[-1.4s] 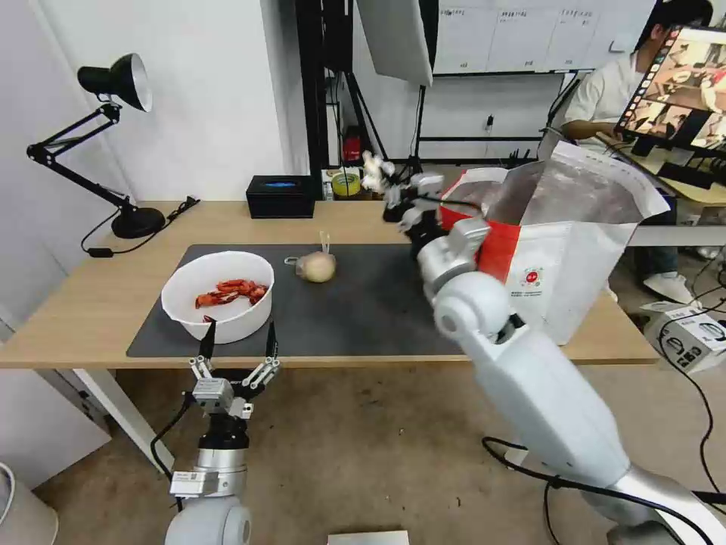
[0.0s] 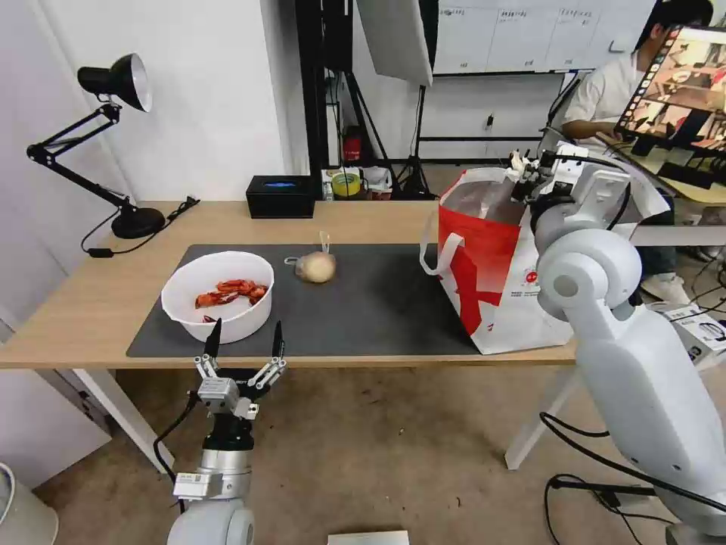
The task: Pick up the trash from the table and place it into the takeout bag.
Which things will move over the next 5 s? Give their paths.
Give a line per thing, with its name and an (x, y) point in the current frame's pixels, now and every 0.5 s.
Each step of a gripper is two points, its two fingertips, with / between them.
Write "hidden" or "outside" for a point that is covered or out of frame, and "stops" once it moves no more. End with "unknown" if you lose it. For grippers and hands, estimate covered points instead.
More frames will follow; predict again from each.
robot's right gripper: (529, 168)/(529, 168) (528, 172)/(522, 171) (544, 174)/(506, 167) (551, 168)/(493, 158) (537, 149)/(477, 146) (525, 194)/(467, 200) (527, 242)/(468, 249) (515, 285)/(458, 291) (509, 301)/(453, 307) (509, 303)/(453, 309) (496, 303)/(441, 310)

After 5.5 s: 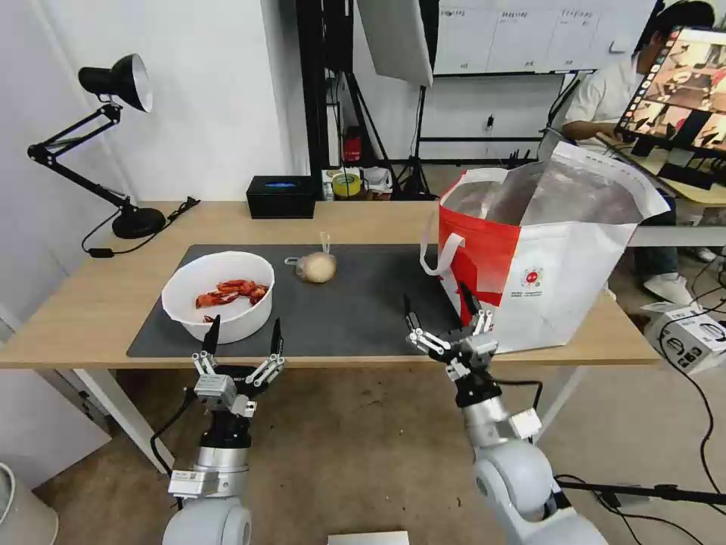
robot's right gripper: (456, 282)/(404, 297) (429, 250)/(382, 264) (400, 236)/(357, 247) (376, 225)/(335, 234) (364, 230)/(324, 236) (351, 242)/(311, 248) (338, 252)/(300, 258) (335, 257)/(298, 263) (335, 263)/(303, 269) (323, 270)/(310, 272) (317, 270)/(314, 271)

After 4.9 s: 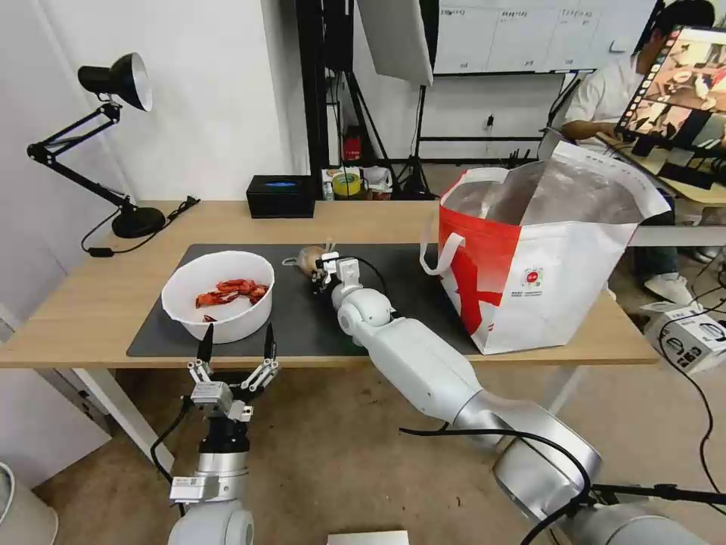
small plastic bag with round food: (313, 260) (315, 242) (326, 198) (382, 170) (481, 137) (562, 129) (557, 162) hidden hidden hidden hidden
robot's right gripper: (318, 271)/(315, 272) (322, 245)/(319, 246) (335, 208)/(331, 209) (390, 181)/(386, 182) (487, 141)/(482, 142) (564, 154)/(560, 154) (557, 181)/(553, 181) (567, 186)/(548, 182) (586, 188)/(534, 179) (593, 188)/(532, 177) (578, 149)/(513, 145)

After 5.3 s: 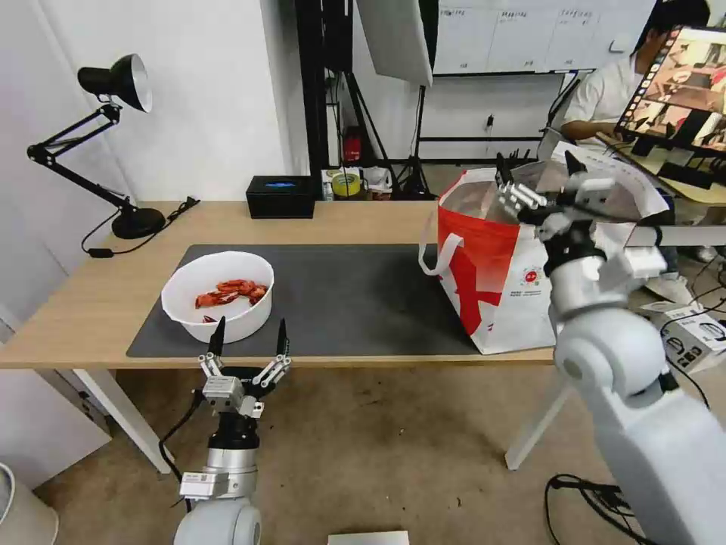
robot's left gripper: (222, 321)/(284, 322) (217, 321)/(279, 322) (217, 323)/(278, 323) (212, 324)/(275, 324) (211, 323)/(274, 324) (209, 323)/(271, 324) (177, 301)/(240, 292) (158, 277)/(216, 261) (156, 261)/(211, 246) (144, 266)/(196, 251) (148, 287)/(199, 272)
robot's right gripper: (565, 158)/(498, 162) (546, 219)/(483, 223) (552, 268)/(490, 270) (545, 296)/(483, 297) (544, 291)/(482, 293) (540, 288)/(478, 291) (536, 291)/(475, 295) (531, 290)/(470, 295) (534, 287)/(472, 292) (531, 289)/(469, 293) (527, 290)/(466, 295)

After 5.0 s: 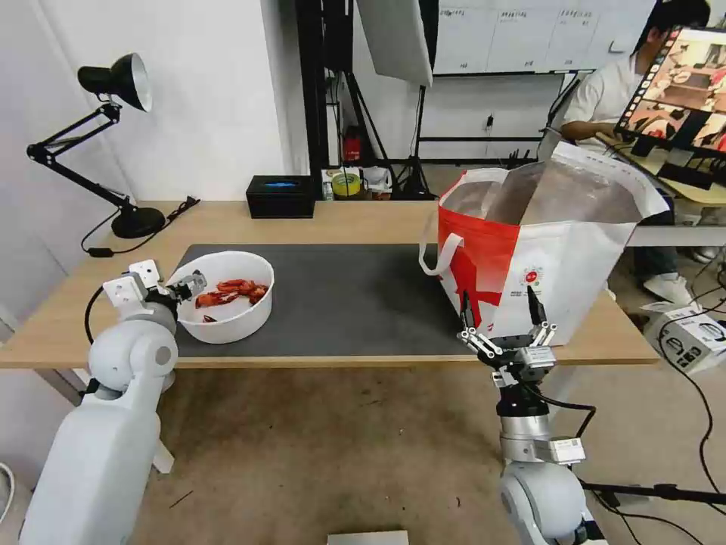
white bowl with crayfish shells: (219, 296) (219, 296) (219, 296) (219, 296) (222, 297) (226, 294) (227, 290) (231, 271) (253, 228) (298, 207) (344, 181)
robot's left gripper: (148, 287)/(199, 272) (143, 295)/(192, 277) (148, 299)/(197, 281) (155, 301)/(195, 286) (172, 296)/(187, 290) (179, 293)/(179, 293) (179, 280)/(179, 280) (181, 255)/(181, 255) (200, 207)/(200, 207) (242, 191)/(242, 191) (290, 162)/(290, 162)

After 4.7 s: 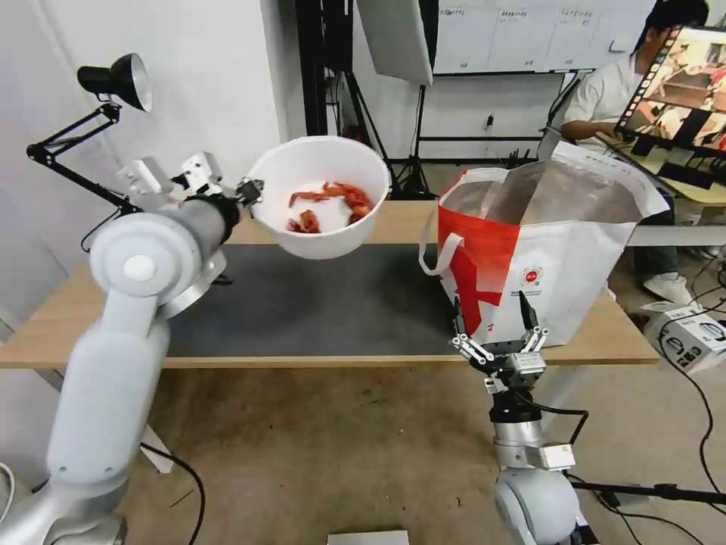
white bowl with crayfish shells: (319, 196) (368, 171) (421, 158) (460, 154) (490, 159) (503, 165) (508, 164) (522, 168) (511, 170) (514, 184) (502, 197)
robot's left gripper: (264, 180)/(264, 180) (318, 148)/(319, 147) (364, 141)/(364, 141) (407, 130)/(407, 130) (436, 133)/(436, 133) (446, 144)/(446, 144) (450, 139)/(451, 139) (460, 139)/(460, 139) (455, 144)/(455, 144) (458, 163)/(458, 163) (459, 167)/(459, 167)
robot's right gripper: (518, 295)/(457, 301) (524, 293)/(461, 300) (534, 294)/(470, 299) (540, 294)/(476, 299) (545, 294)/(480, 298) (540, 294)/(475, 297) (537, 294)/(473, 297) stops

